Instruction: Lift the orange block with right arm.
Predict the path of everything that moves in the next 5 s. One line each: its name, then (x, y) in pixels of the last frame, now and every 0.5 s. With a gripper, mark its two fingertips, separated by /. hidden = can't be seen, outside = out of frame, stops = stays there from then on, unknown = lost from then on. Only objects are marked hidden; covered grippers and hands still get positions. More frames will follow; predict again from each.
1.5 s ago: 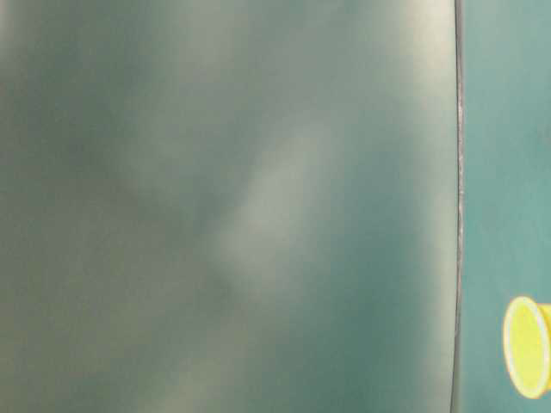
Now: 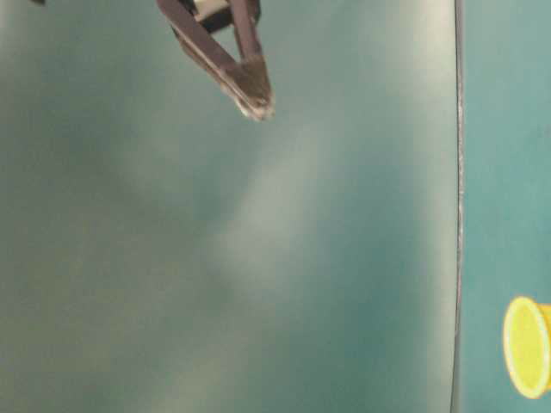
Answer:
orange block: hidden hidden hidden hidden hidden hidden hidden (549, 199) (504, 194) (456, 188) (419, 187)
robot's right gripper: (269, 102)/(273, 115) (345, 176)/(335, 170) (454, 180)/(413, 184) (538, 171)/(475, 189) outside/(518, 212) outside outside outside outside/(532, 209) (501, 183)/(456, 201) (453, 183)/(414, 199)

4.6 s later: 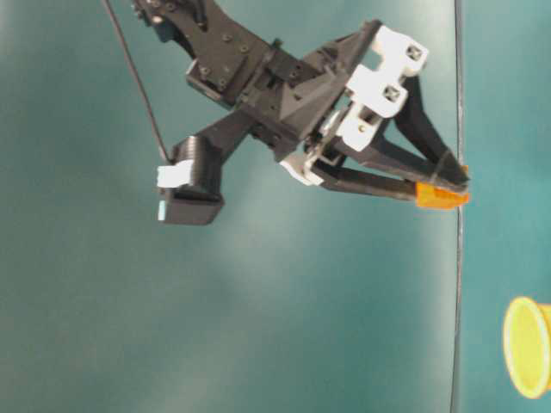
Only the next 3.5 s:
orange block: (443, 187) (412, 188) (398, 194) (385, 189) (372, 187) (357, 195) (345, 201) (347, 200)
robot's right gripper: (483, 183)/(440, 200) (449, 182)/(412, 199) (434, 187)/(399, 203) (415, 181)/(382, 196) (406, 184)/(378, 196) (386, 199)/(362, 206) (376, 201)/(354, 207) (376, 200)/(354, 206)

